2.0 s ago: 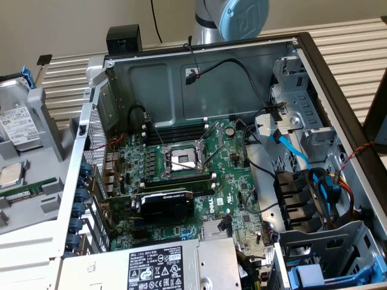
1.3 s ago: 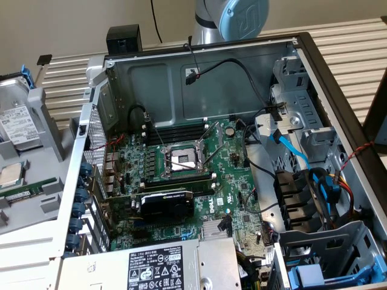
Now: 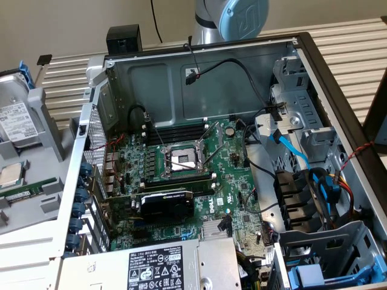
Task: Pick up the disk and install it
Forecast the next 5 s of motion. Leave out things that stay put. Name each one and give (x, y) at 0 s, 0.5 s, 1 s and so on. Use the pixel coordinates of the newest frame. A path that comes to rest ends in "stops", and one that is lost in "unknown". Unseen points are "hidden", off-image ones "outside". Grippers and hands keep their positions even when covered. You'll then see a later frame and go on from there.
hard disk in blue caddy: (13, 108) (13, 106) (12, 104) (12, 102) (11, 99) (10, 96) (9, 94) (8, 91) (7, 86) (5, 79) (2, 72)

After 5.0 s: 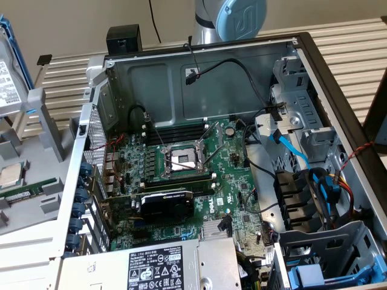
hard disk in blue caddy: (2, 72) (2, 64) (1, 56) (0, 49) (2, 42) (3, 35) (4, 28) (6, 21) (8, 14) (12, 7) (19, 6)

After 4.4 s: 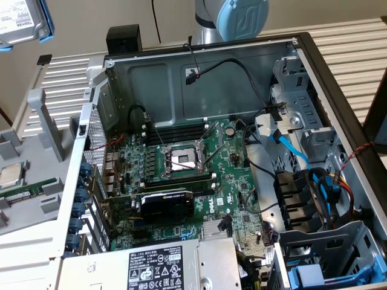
hard disk in blue caddy: (11, 8) (18, 6) (24, 4) (31, 2) (36, 1) (39, 1) (42, 1) (45, 1) (49, 0) (52, 0) (56, 0)

